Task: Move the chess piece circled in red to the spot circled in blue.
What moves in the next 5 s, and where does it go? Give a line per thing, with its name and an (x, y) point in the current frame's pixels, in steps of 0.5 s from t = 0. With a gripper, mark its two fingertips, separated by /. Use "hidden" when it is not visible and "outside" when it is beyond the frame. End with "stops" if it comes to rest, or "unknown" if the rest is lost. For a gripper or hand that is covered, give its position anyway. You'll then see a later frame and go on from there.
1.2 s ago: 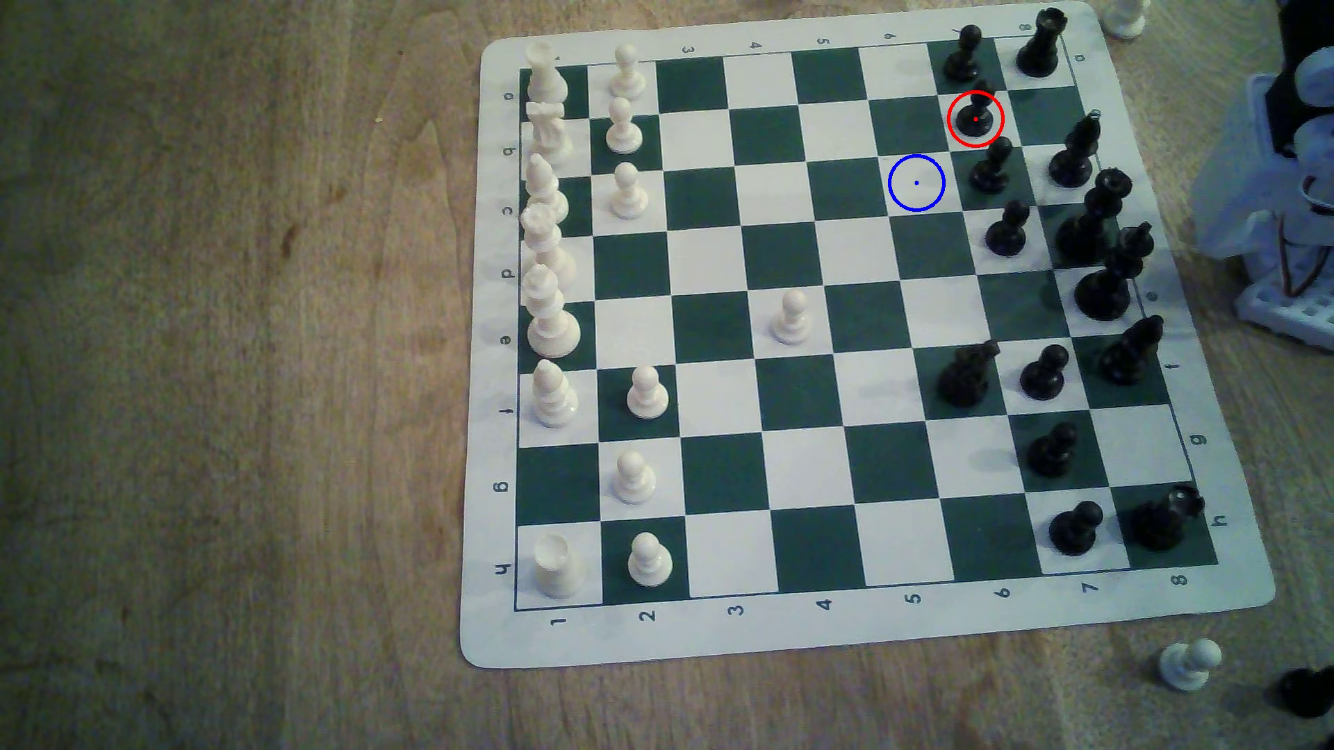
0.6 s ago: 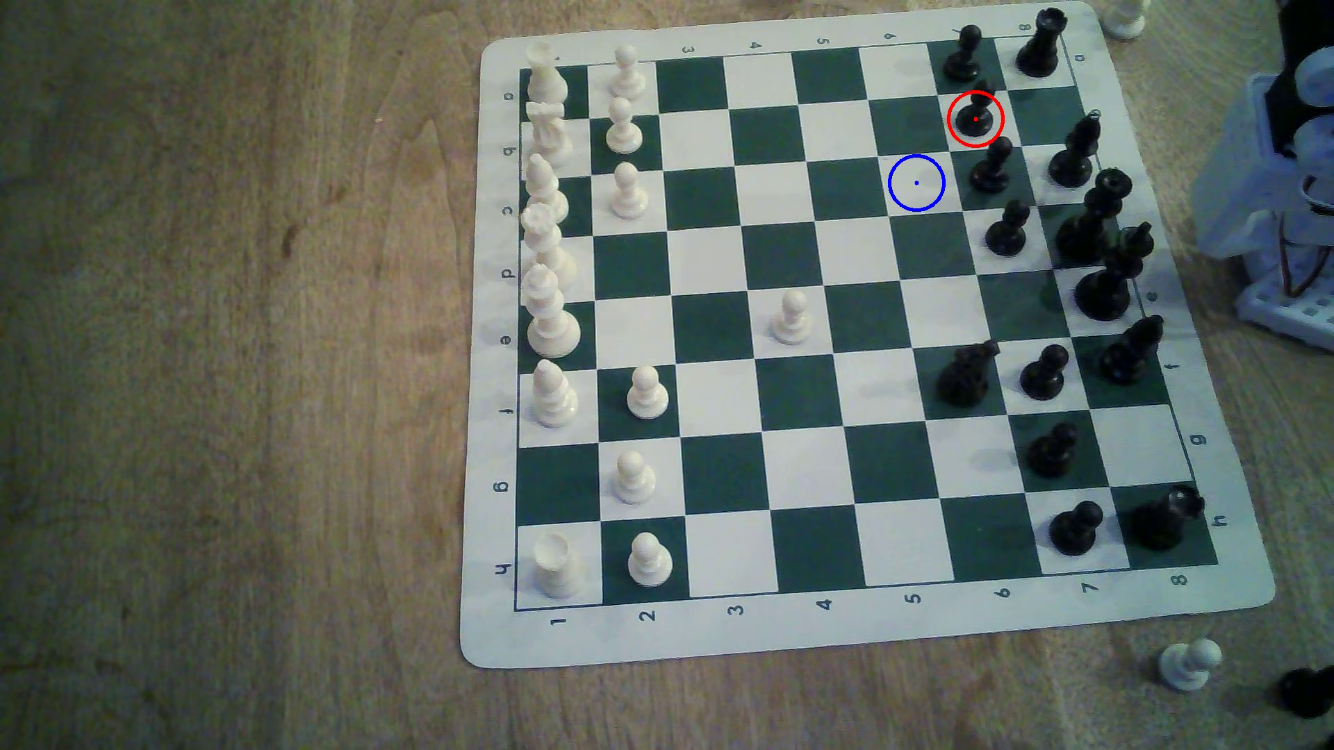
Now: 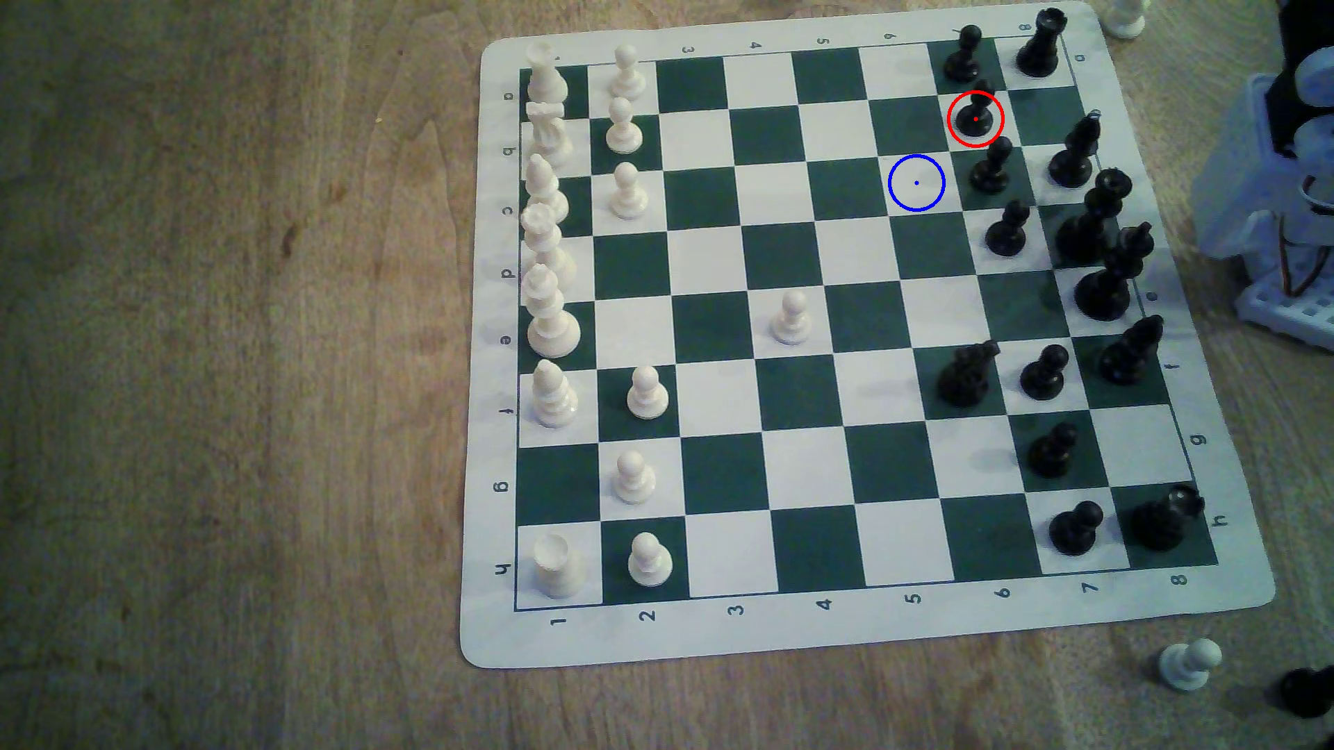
gripper: outside outside outside outside (990, 13)/(990, 13) (999, 42)/(998, 48) (1012, 81)/(1010, 98) (1008, 99)/(1006, 114) (999, 138)/(999, 158) (987, 128)/(985, 148) (976, 113)/(973, 134)

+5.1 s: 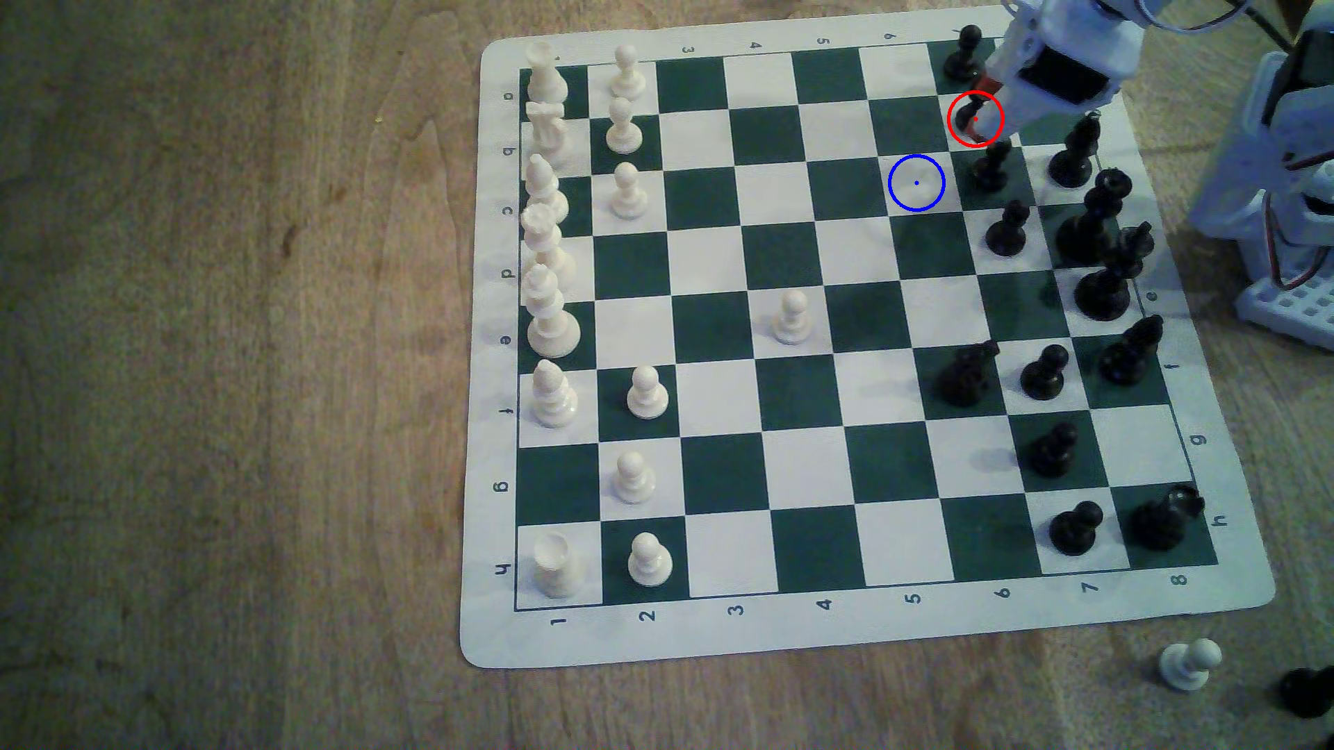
black pawn: (975, 110) (969, 106) (969, 110) (969, 110) (969, 110) (969, 110) (949, 132) (929, 154) (913, 171) stops
gripper: (971, 105)/(967, 126) (963, 84)/(958, 107) (959, 69)/(955, 91) (966, 82)/(962, 102) (955, 93)/(951, 111) (959, 96)/(957, 106) (949, 113)/(949, 123) (912, 139)/(912, 149) (907, 165)/(906, 175) (902, 166)/(901, 177) (913, 128)/(911, 153)

